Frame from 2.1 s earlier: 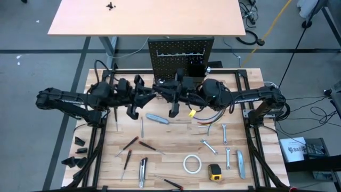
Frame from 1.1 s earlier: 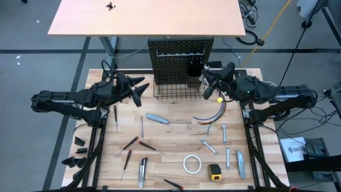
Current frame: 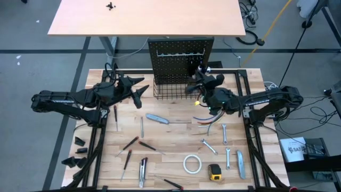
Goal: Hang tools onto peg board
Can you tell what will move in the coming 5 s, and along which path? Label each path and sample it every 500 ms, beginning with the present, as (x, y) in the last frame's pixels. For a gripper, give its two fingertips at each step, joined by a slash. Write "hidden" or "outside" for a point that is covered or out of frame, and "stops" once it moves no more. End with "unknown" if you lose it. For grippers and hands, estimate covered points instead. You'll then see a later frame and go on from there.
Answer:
silver wrench: (198, 73) (193, 68) (193, 68) (195, 71) (198, 73) stops
robot's left gripper: (145, 78)/(149, 85) (145, 80)/(150, 87) (145, 80)/(149, 88) (145, 80)/(149, 88) (146, 81)/(150, 88) (155, 94)/(157, 102) (170, 109)/(169, 117) (185, 122)/(186, 129) (198, 126)/(201, 133) (200, 134)/(203, 140) (203, 140)/(205, 147)
robot's right gripper: (196, 70)/(196, 69) (192, 65)/(192, 65) (190, 65)/(192, 64) (188, 66)/(195, 64) (185, 63)/(193, 59) (175, 107)/(179, 101) (204, 144)/(207, 138) (218, 159)/(219, 154) (224, 165)/(223, 159) stops

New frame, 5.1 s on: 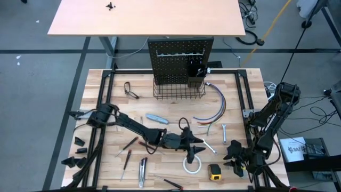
small silver combination wrench: (209, 147) (209, 146) (208, 146) (208, 146) (208, 146) (208, 146) hidden hidden (203, 144) (201, 143) (199, 143)
robot's left gripper: (204, 142)/(206, 149) (202, 138)/(205, 144) (190, 132)/(192, 139) (159, 123)/(163, 128) (148, 118)/(152, 124) (156, 116)/(159, 121) (158, 121)/(161, 126) (158, 122)/(160, 127) (158, 123)/(160, 128) (161, 123)/(163, 129) (173, 127)/(174, 133)
robot's right gripper: (224, 164)/(224, 160) (220, 155)/(221, 152) (218, 149)/(218, 149) (207, 137)/(207, 137) (196, 131)/(196, 128) (208, 144)/(209, 140) (209, 146)/(209, 146) (208, 146)/(208, 146) (204, 145)/(204, 145) (186, 136)/(186, 136) (202, 137)/(202, 137)

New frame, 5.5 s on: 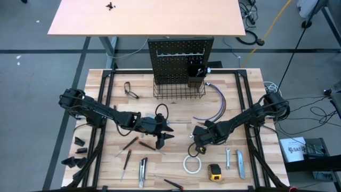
small silver combination wrench: (197, 142) (187, 150) stops
robot's left gripper: (174, 131)/(174, 137) (173, 133)/(173, 139) (177, 147)/(176, 153) (181, 149)/(181, 155) (179, 147)/(179, 153) (178, 143)/(178, 148) (180, 143)/(180, 149) stops
robot's right gripper: (198, 139)/(198, 139) (190, 139)/(190, 139) (194, 145)/(194, 145) (198, 147)/(198, 147) (200, 149)/(200, 149) (194, 149)/(194, 149) (193, 152)/(193, 152) stops

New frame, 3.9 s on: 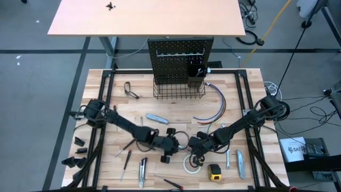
small silver combination wrench: (185, 149) (185, 149) (185, 149) (185, 149) (186, 149) (189, 146) (192, 142) (193, 140) (192, 139) (190, 136) (185, 125)
robot's left gripper: (179, 145)/(178, 151) (183, 143)/(181, 148) (182, 144)/(180, 149) (180, 145)/(178, 148) (180, 146)/(180, 147) (182, 143)/(182, 143) (186, 142)/(186, 142) (191, 141)/(191, 141) (190, 136)/(189, 140) (181, 120)/(181, 127) (172, 103)/(172, 110)
robot's right gripper: (193, 152)/(193, 152) (193, 152)/(193, 152) (192, 152)/(192, 152) (192, 152)/(192, 152) (192, 152)/(192, 151) (193, 142)/(193, 142) (192, 147)/(193, 142) (193, 145)/(194, 140) (193, 142)/(193, 142) (191, 138)/(191, 138) (183, 128)/(183, 128)

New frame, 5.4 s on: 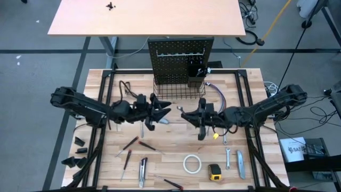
small silver combination wrench: (183, 113) (182, 111) (181, 108) (180, 107) (180, 106) (180, 106) (183, 109) (184, 109) (184, 106) (185, 102) (198, 79)
robot's left gripper: (171, 104)/(171, 110) (176, 101)/(177, 107) (178, 100)/(178, 107) (178, 98)/(178, 105) (179, 102)/(179, 103) (180, 102)/(180, 103) (182, 108)/(182, 108) (184, 107)/(184, 107) (183, 106)/(183, 106) (181, 100)/(182, 106) (172, 94)/(173, 99)
robot's right gripper: (181, 114)/(181, 114) (180, 111)/(180, 111) (179, 110)/(179, 110) (179, 109)/(179, 109) (178, 108)/(179, 108) (178, 107)/(179, 105) (179, 112)/(180, 107) (178, 110)/(180, 106) (179, 108)/(179, 108) (181, 101)/(182, 100) (197, 76)/(197, 76)

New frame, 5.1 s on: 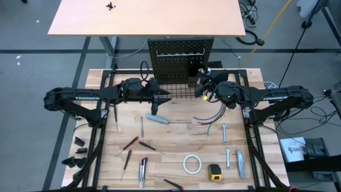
small silver combination wrench: (201, 75) (196, 69) (194, 69) (196, 71) (199, 73) stops
silver combination wrench: (224, 134) (224, 134) (224, 134) (224, 134) (224, 134) (224, 134) (224, 134) (224, 134) (224, 134) (214, 131) (199, 127)
robot's left gripper: (170, 94)/(171, 99) (162, 96)/(163, 102) (160, 97)/(160, 103) (160, 97)/(160, 103) (161, 93)/(162, 99) (160, 87)/(162, 93) (160, 87)/(162, 92) (164, 89)/(166, 94) (167, 90)/(169, 95) (167, 89)/(169, 95) (174, 96)/(174, 102)
robot's right gripper: (199, 72)/(199, 72) (194, 65)/(195, 65) (192, 65)/(193, 65) (188, 66)/(194, 64) (180, 78)/(184, 74) (194, 127)/(196, 122) (221, 139)/(225, 136) (223, 138)/(228, 136) (223, 136)/(226, 135) (218, 133)/(219, 133) (196, 132)/(197, 131)

